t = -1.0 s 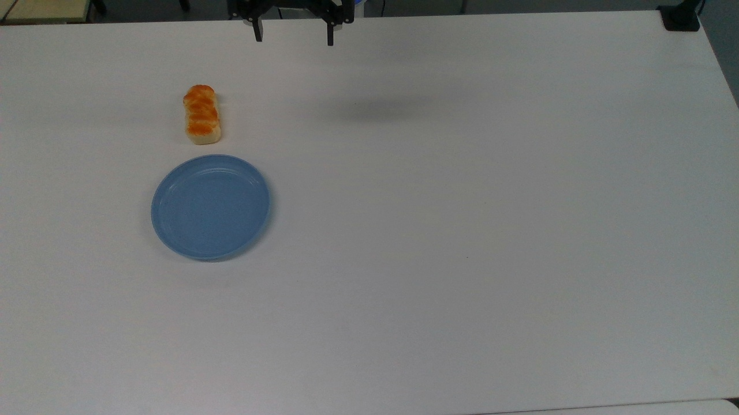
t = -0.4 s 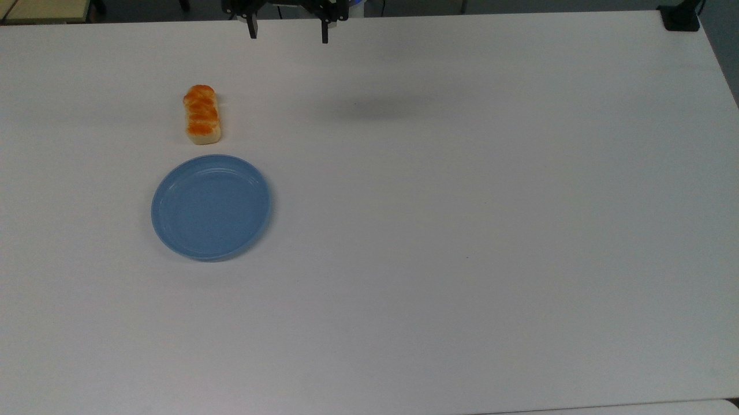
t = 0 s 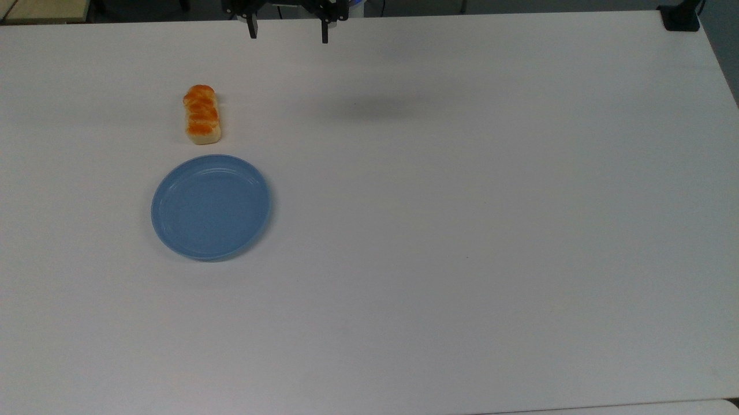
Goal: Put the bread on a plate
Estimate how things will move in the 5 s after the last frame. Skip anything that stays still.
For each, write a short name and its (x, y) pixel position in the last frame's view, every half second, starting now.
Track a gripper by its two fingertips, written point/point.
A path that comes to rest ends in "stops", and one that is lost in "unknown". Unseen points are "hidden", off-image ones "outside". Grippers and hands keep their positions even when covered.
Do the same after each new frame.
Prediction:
toasted bread roll: (202, 114) (202, 114) (202, 114) (202, 114) (201, 116) (199, 117) (199, 118) (200, 116) (190, 119) (201, 153) (206, 181)
gripper: (257, 32)/(322, 37) (232, 31)/(296, 35) (188, 55)/(243, 56) (186, 90)/(235, 91) (168, 109)/(215, 111) (169, 109)/(217, 108) (175, 121)/(219, 119) (187, 127)/(211, 125) (172, 123)/(198, 123) (198, 173)/(224, 175) (195, 193)/(224, 195)

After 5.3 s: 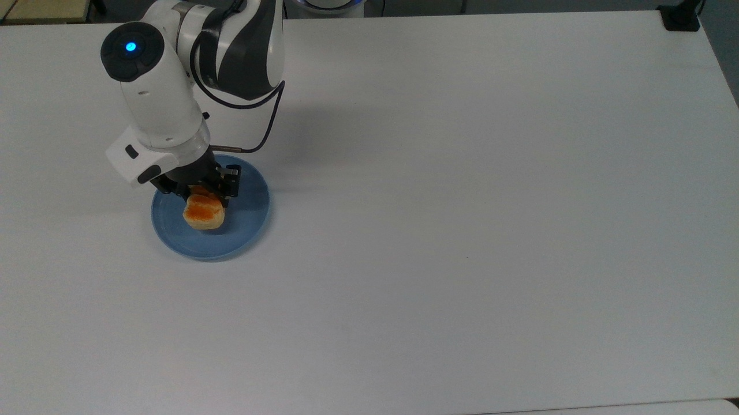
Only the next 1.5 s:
gripper: (191, 202)/(223, 204) (188, 205)/(227, 207) (179, 191)/(235, 193) (243, 88)/(307, 89)

